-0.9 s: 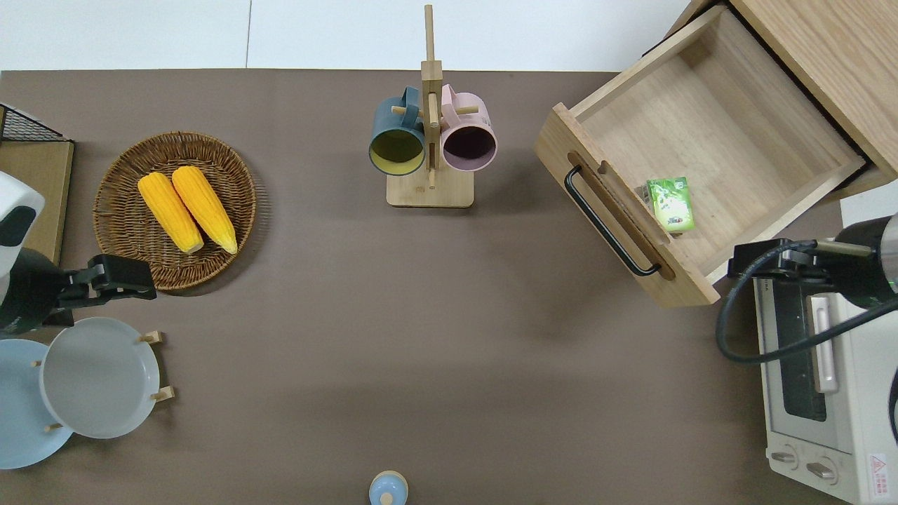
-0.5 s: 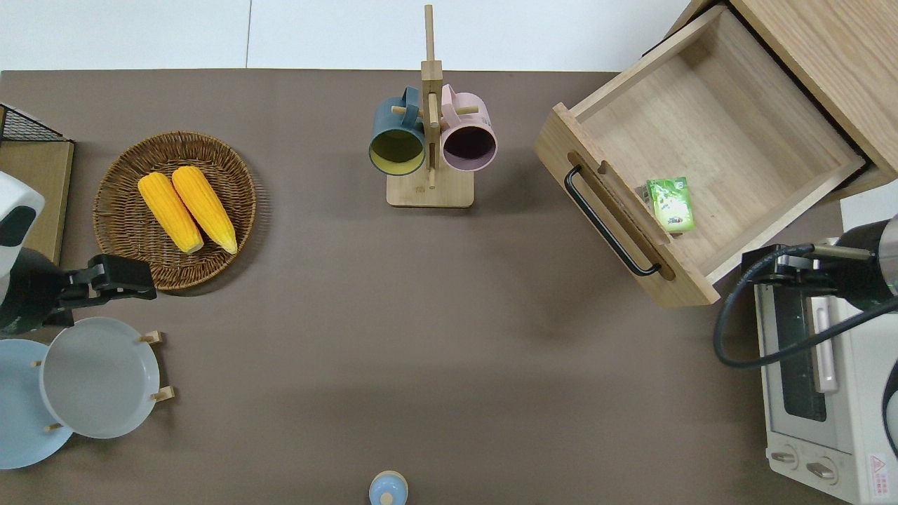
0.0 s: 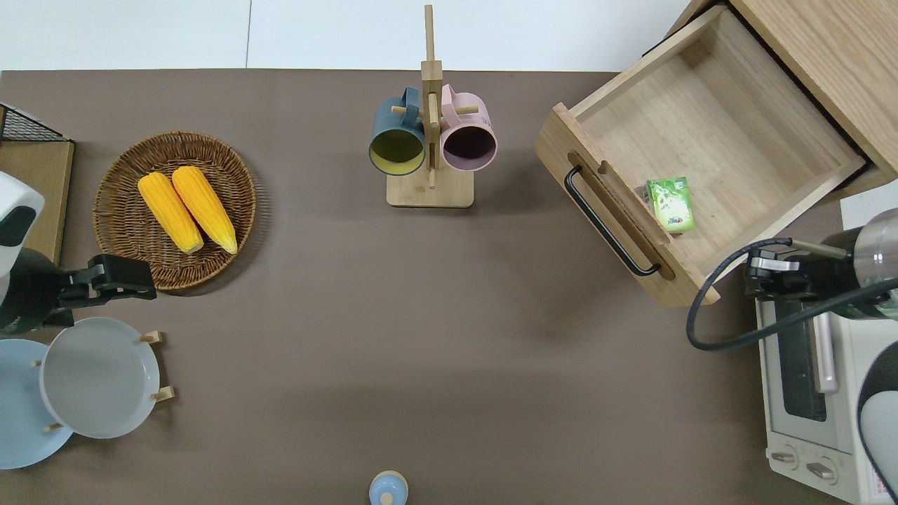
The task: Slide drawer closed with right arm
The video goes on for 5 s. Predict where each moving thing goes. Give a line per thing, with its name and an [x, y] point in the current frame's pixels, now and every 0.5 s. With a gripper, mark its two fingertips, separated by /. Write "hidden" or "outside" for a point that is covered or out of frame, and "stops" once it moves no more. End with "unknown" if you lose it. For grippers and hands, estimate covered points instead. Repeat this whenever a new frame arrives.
wooden drawer with black handle: [702, 157] [702, 157] [702, 157] [702, 157] [711, 150] [726, 140] [755, 119] [799, 88] [839, 59] [849, 53] [849, 53]
right gripper: [751, 264]/[747, 285] [668, 260]/[661, 281] [586, 246]/[579, 265] [577, 226]/[572, 241] [592, 207]/[588, 221] [612, 189]/[608, 203] [645, 165]/[641, 179] [696, 137]/[692, 151] [743, 117]/[739, 131] [755, 114]/[751, 128] [753, 116]/[749, 130]

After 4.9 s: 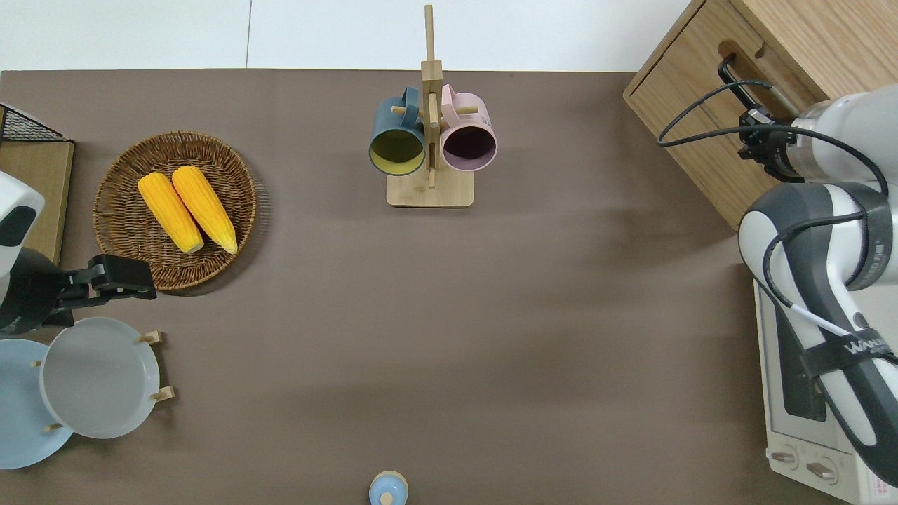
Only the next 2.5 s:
right gripper: [756, 115]/[752, 129] [735, 126]/[729, 142] [710, 169]/[705, 186] [709, 215]/[706, 235] [739, 253]/[740, 275] [742, 262]/[745, 285]

